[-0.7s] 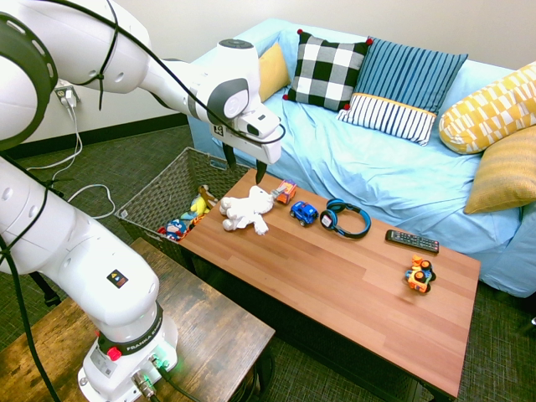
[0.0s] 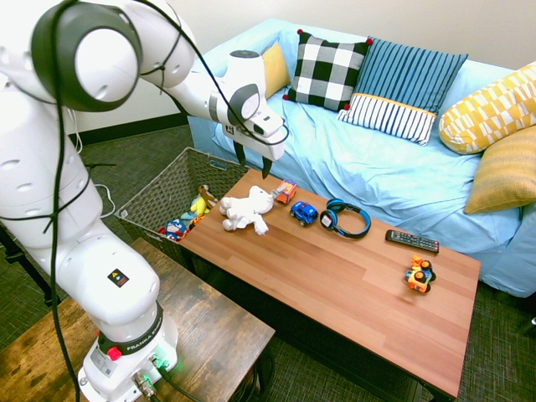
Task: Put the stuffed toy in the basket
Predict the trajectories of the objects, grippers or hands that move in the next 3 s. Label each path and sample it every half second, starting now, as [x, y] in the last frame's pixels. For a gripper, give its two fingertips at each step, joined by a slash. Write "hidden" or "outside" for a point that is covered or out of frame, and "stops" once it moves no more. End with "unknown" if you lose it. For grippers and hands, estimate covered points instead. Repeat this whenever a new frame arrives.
white teddy bear: [246, 210] [246, 210] [246, 210] [246, 210] [246, 210] [236, 198] [217, 174]
gripper: [266, 178]/[246, 166] [258, 193]/[243, 182] [263, 208]/[250, 196] [263, 215]/[250, 203] [259, 213]/[248, 205] [249, 200]/[245, 196] [209, 166]/[206, 165]

